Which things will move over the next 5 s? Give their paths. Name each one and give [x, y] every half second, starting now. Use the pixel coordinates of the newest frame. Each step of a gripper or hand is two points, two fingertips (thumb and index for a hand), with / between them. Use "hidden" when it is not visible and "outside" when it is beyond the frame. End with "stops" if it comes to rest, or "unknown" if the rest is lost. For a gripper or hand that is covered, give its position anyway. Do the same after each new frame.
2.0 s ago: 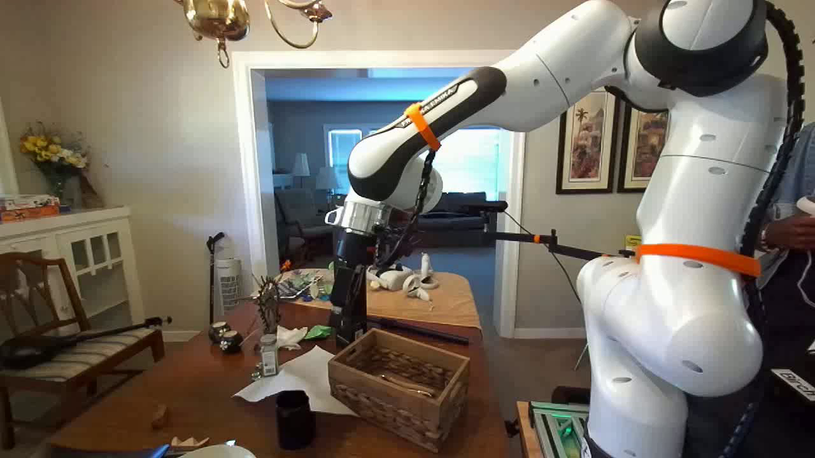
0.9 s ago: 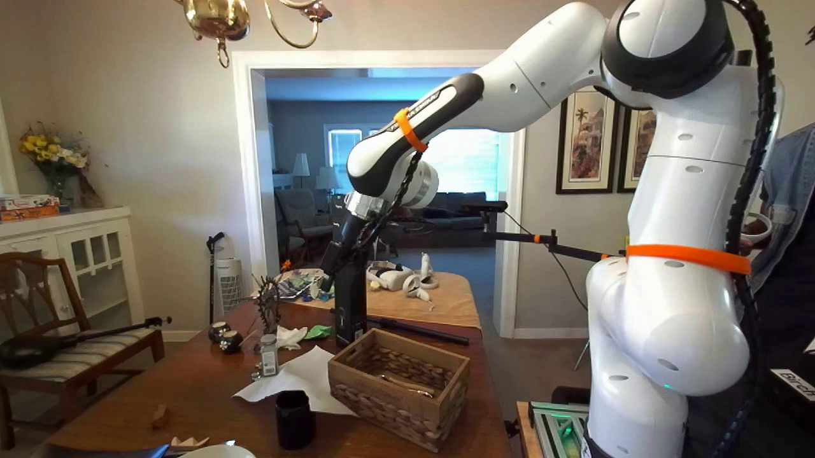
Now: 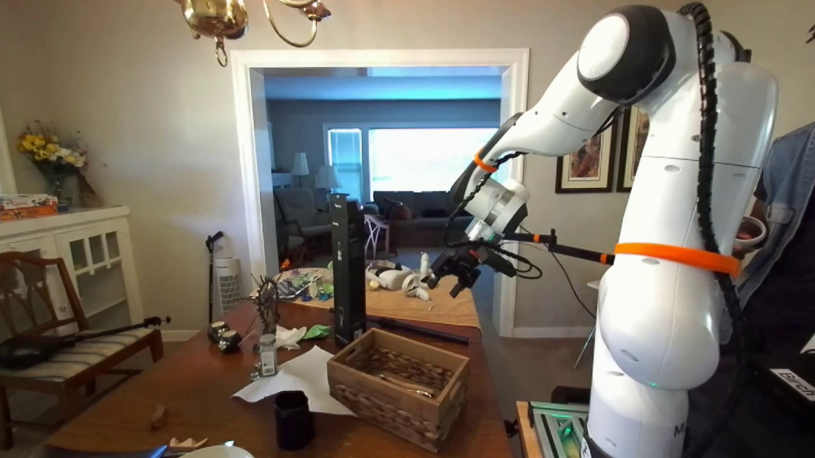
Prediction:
human hand: [745, 232]/[735, 247] [759, 215]/[744, 230] [742, 230]/[731, 246] [740, 236]/[729, 251] [781, 212]/[769, 228] [750, 231]/[735, 247] [727, 244]/[717, 261] [704, 253]/[695, 264] [696, 256]/[688, 268] stops
gripper: [450, 297]/[430, 290] [449, 297]/[429, 290] [443, 292]/[424, 288] [431, 288]/[417, 290] [430, 296]/[417, 300] [430, 294]/[412, 299] [425, 300]/[404, 307] [427, 305]/[406, 310] [426, 310]/[403, 314] [419, 312]/[398, 316] [426, 318]/[403, 322]

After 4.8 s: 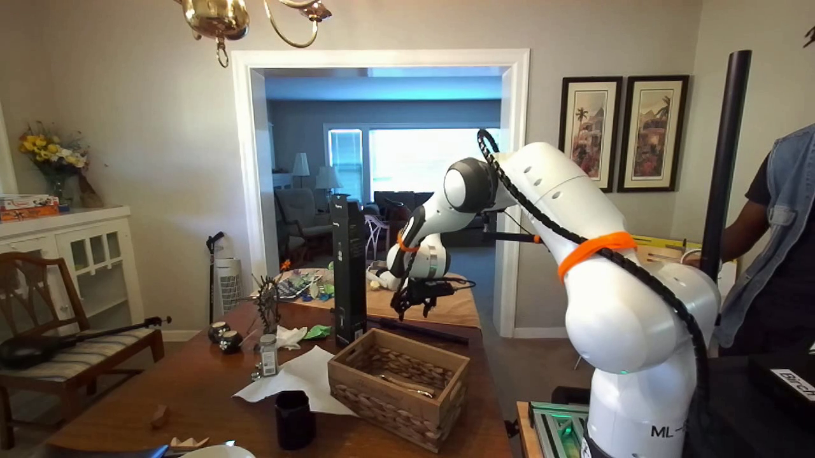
human hand: [695, 261]/[688, 272] [694, 262]/[688, 273] [701, 261]/[695, 274] [723, 257]/[714, 271] [744, 249]/[730, 263] [764, 239]/[744, 253] [786, 249]/[759, 261] [793, 218]/[772, 232] [778, 223]/[757, 237] [763, 231]/[741, 244] [768, 221]/[746, 234]
gripper: [424, 316]/[403, 320] [421, 319]/[399, 323] [420, 321]/[401, 329] [421, 323]/[404, 333] [430, 328]/[412, 338] [438, 329]/[419, 337] [443, 333]/[424, 343] [443, 336]/[423, 346] [443, 329]/[425, 339] [439, 327]/[423, 338] [432, 332]/[422, 340]

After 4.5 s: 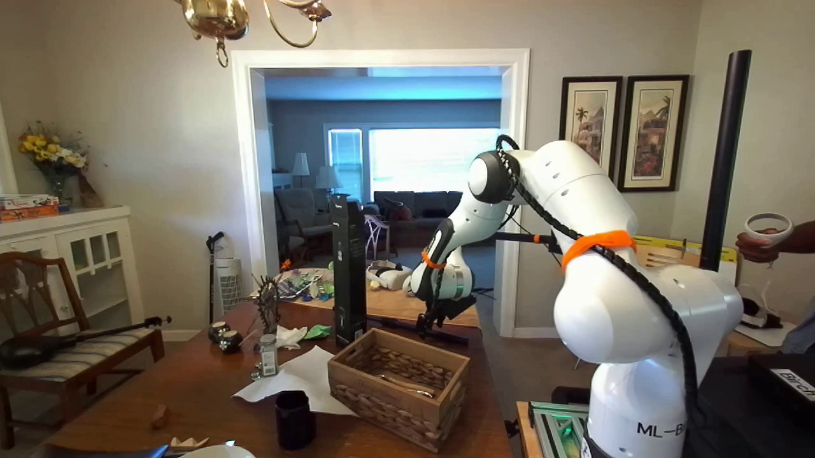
long black rod: [413, 329] [413, 329] [413, 329] [414, 326] [419, 316] [414, 321] [404, 334] [400, 339] stops
human hand: [762, 232]/[740, 244] [768, 220]/[746, 233] [775, 208]/[753, 222] [781, 195]/[758, 211] [788, 195]/[764, 209] [796, 225]/[774, 237] [796, 232]/[775, 244] [803, 223]/[785, 235] [810, 220]/[799, 231] [814, 219]/[806, 229] outside
gripper: [439, 327]/[423, 338] [431, 332]/[422, 340] [428, 334]/[424, 338] [432, 330]/[428, 333] [436, 317]/[432, 321] [430, 326]/[427, 329] [424, 339]/[419, 343] [433, 338]/[423, 347] [442, 340]/[428, 353] [451, 344]/[439, 358] [451, 352]/[445, 362]

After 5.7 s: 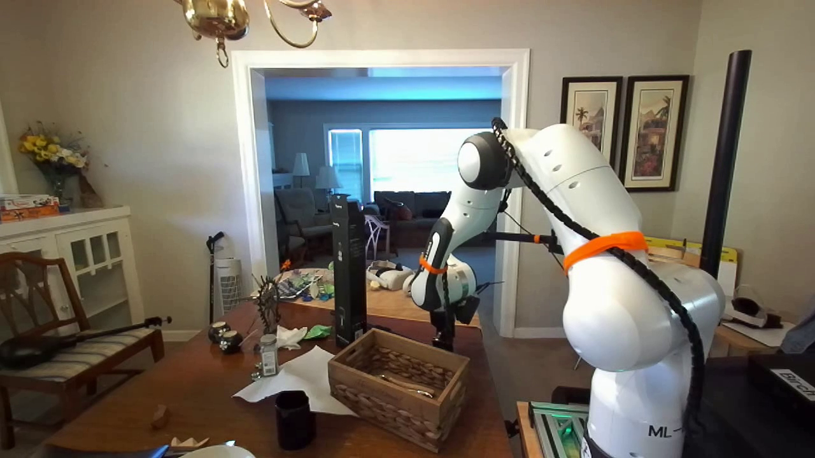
long black rod: [399, 340] [399, 340] [398, 340] [396, 339] [392, 335] [395, 329] [400, 322] [391, 328] [388, 338] stops
human hand: outside outside outside outside [813, 196]/[804, 208] [808, 180]/[791, 192] [806, 190]/[787, 201] [812, 223]/[801, 234] [811, 228]/[797, 239] [808, 219]/[788, 232] [809, 235]/[791, 246]
gripper: [450, 352]/[445, 363] [458, 351]/[454, 364] [456, 356]/[455, 362] [457, 349]/[456, 354] [459, 341]/[458, 346] [467, 333]/[466, 338] [471, 325]/[469, 330] [457, 336]/[455, 341] [459, 354]/[457, 359] [453, 343]/[447, 354] [434, 331]/[420, 344]

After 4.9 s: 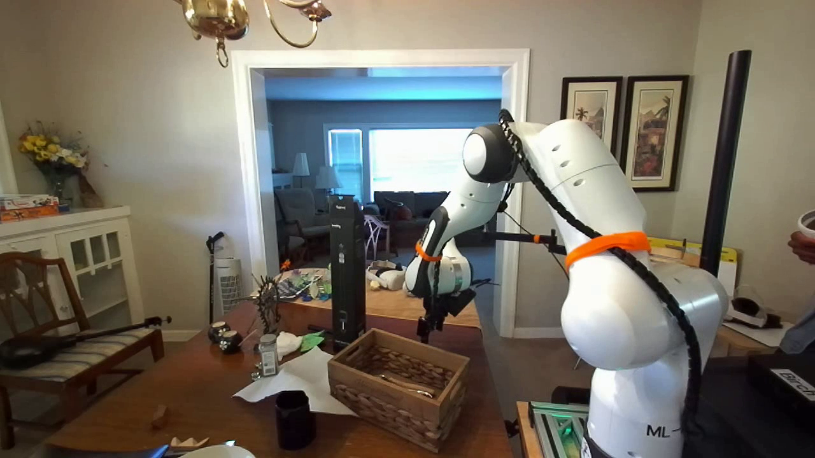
long black rod: [387, 342] [383, 342] [385, 342] [402, 343] [419, 345] [422, 345] [422, 345] [422, 345] [424, 345] [435, 346] [449, 347]
human hand: [809, 230]/[790, 242] [811, 245]/[796, 256] [812, 230]/[798, 242] [812, 219]/[797, 230] [811, 208]/[795, 218] [809, 225]/[791, 236] [808, 240]/[790, 252] [807, 250]/[790, 263] [808, 242]/[792, 253] [812, 232]/[803, 242] [814, 224]/[806, 232]
gripper: [439, 330]/[426, 344] [423, 344]/[415, 352] [421, 351]/[416, 355] [436, 349]/[433, 354] [449, 342]/[445, 352] [427, 319]/[414, 334] [415, 325]/[400, 339] [413, 333]/[400, 347] [411, 342]/[406, 349] [423, 341]/[420, 349] [438, 342]/[436, 350]

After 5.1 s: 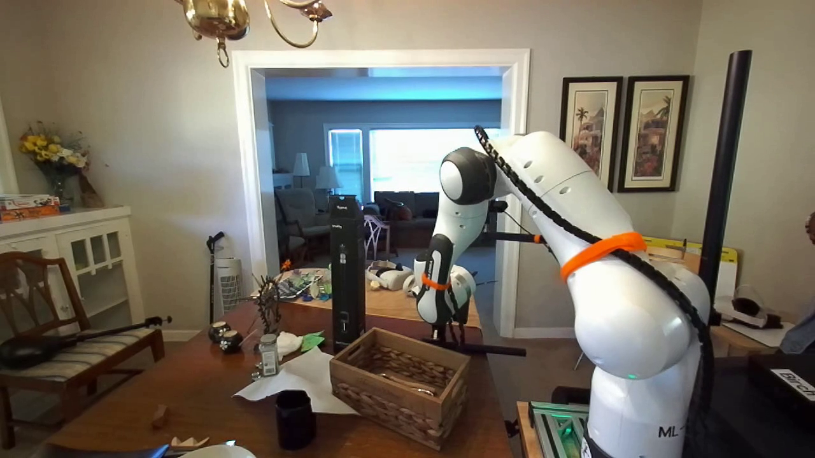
human hand: [814, 221]/[806, 230] [813, 223]/[800, 231] [810, 236]/[795, 246] [807, 250]/[789, 262] [807, 244]/[789, 257] [811, 232]/[798, 243] [812, 236]/[802, 246] [808, 245]/[793, 257] [800, 256]/[778, 268] [791, 258]/[764, 271] [788, 263]/[760, 276]
gripper: [443, 342]/[442, 350] [455, 333]/[450, 351] [429, 322]/[421, 341] [413, 332]/[402, 349] [409, 340]/[405, 348] [414, 343]/[412, 347] [424, 344]/[422, 349] [428, 338]/[423, 352] [419, 334]/[409, 352] [414, 331]/[402, 347] [404, 330]/[392, 343]

